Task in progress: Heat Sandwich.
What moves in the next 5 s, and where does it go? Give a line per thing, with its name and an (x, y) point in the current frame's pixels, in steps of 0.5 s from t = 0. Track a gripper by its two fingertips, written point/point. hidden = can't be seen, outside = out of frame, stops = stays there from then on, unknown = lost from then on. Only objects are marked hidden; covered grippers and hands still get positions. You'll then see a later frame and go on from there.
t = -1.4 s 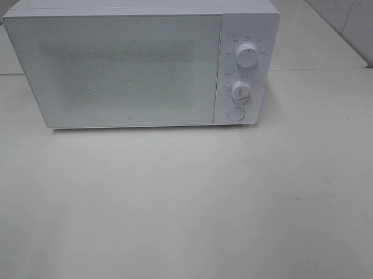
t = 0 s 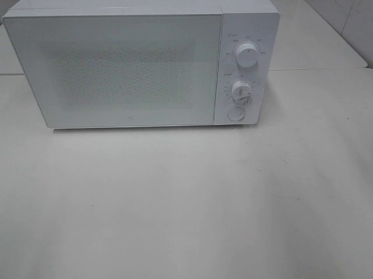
black robot gripper: outside outside outside (262, 124)/(267, 123) (256, 123)/(260, 124) (253, 124)/(256, 127) (257, 130)/(259, 134) (259, 133)/(260, 138) (252, 121)/(254, 126) (240, 113)/(241, 117) (233, 117)/(233, 122)

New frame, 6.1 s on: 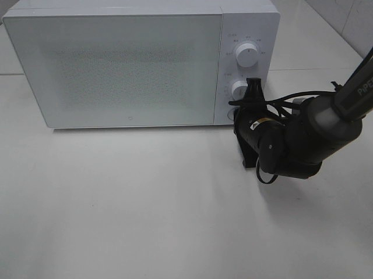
white microwave door: (119, 71) (119, 71) (114, 86) (97, 107) (76, 124) (68, 131) stops
black robot gripper: (237, 113)/(238, 118) (235, 112)/(235, 117) (234, 111)/(234, 116) (233, 111)/(234, 115) (234, 110)/(235, 115) (234, 110)/(235, 114) (229, 115)/(231, 119) (217, 119)/(226, 142) (216, 127)/(231, 164) (240, 146)/(250, 170) (263, 165)/(269, 175)

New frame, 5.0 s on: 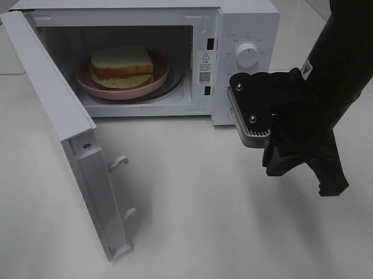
black robot gripper: (263, 165)/(269, 175) (267, 169)/(270, 184) (267, 172)/(262, 186) (242, 150)/(236, 164) (211, 127)/(204, 144) (180, 105)/(173, 123) (160, 93)/(155, 113) (151, 87)/(144, 108) (147, 85)/(141, 106) (144, 88)/(139, 106) (143, 88)/(139, 103)

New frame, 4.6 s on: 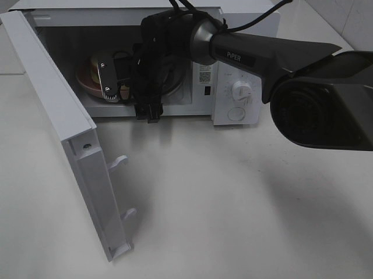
pink plate: (122, 76) (124, 75) (126, 74) (129, 74) (133, 80) (137, 86) (143, 92) (153, 98) (172, 103) (191, 107) (211, 116)
sandwich: (122, 67) (124, 67) (126, 68) (130, 69) (134, 74) (137, 79) (141, 84) (152, 89) (173, 93) (194, 97) (216, 105)
black robot gripper: (143, 88)/(138, 106) (143, 88)/(139, 102) (142, 88)/(141, 98) (146, 88)/(145, 96) (153, 93)/(153, 100) (161, 99)/(161, 107) (168, 108)/(170, 116) (181, 118)/(183, 126) (201, 129)/(205, 138) (221, 140)/(226, 149) (242, 154)/(249, 166)

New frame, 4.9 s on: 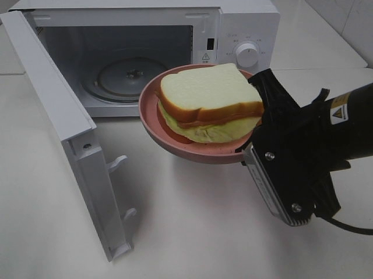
pink plate: (205, 114) (237, 125) (294, 133) (346, 132) (372, 131) (372, 121) hidden hidden hidden hidden hidden
sandwich: (210, 103) (240, 113) (297, 120) (352, 121) (372, 116) hidden hidden hidden hidden hidden hidden
black robot gripper: (235, 151)/(242, 163) (266, 166)/(273, 180) (322, 177)/(329, 193) outside outside outside outside outside (372, 177)/(368, 187) (372, 183)/(368, 196) (367, 188)/(359, 199)

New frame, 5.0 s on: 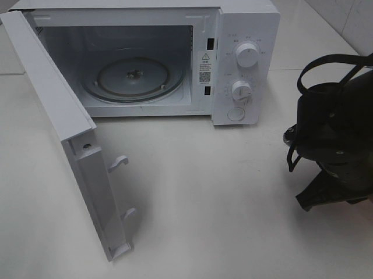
black robot gripper: (367, 188)/(359, 199) (358, 194)/(348, 207) (354, 196)/(343, 210) (352, 198)/(336, 215) (357, 183)/(325, 198) (360, 187)/(331, 184) (369, 188)/(349, 177) outside outside outside outside

